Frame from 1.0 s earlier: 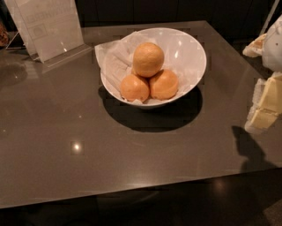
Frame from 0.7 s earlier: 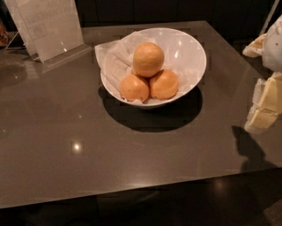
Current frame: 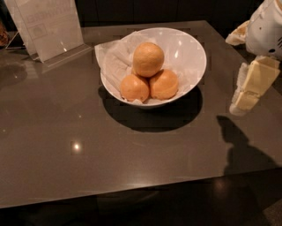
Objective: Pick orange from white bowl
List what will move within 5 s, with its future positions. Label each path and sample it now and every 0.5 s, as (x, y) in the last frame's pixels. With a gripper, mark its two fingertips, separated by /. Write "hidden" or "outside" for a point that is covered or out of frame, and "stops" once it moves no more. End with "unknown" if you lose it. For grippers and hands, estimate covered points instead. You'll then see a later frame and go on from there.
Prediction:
large orange: (149, 60) (149, 60) (149, 60) (149, 60) (149, 60) (149, 60) (147, 59) (144, 57) (142, 56) (142, 55) (148, 52)
white bowl with paper lining: (153, 68) (153, 68) (153, 68) (153, 68) (153, 68) (153, 68) (152, 67) (149, 66) stops
robot gripper: (235, 112)/(227, 41) (214, 96)/(203, 36) (189, 84)/(178, 34) (182, 81)/(172, 32) (171, 76)/(159, 32) (158, 76)/(146, 38) (152, 74)/(143, 42) (148, 72)/(142, 46) (146, 71)/(141, 46) (145, 70)/(141, 46) (151, 69)/(149, 39)

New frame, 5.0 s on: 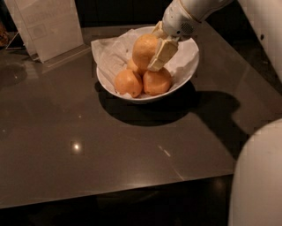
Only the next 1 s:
large orange: (148, 52) (159, 56) (169, 67)
robot gripper: (151, 69)/(149, 39) (162, 76)/(161, 40) (172, 90)/(171, 49)

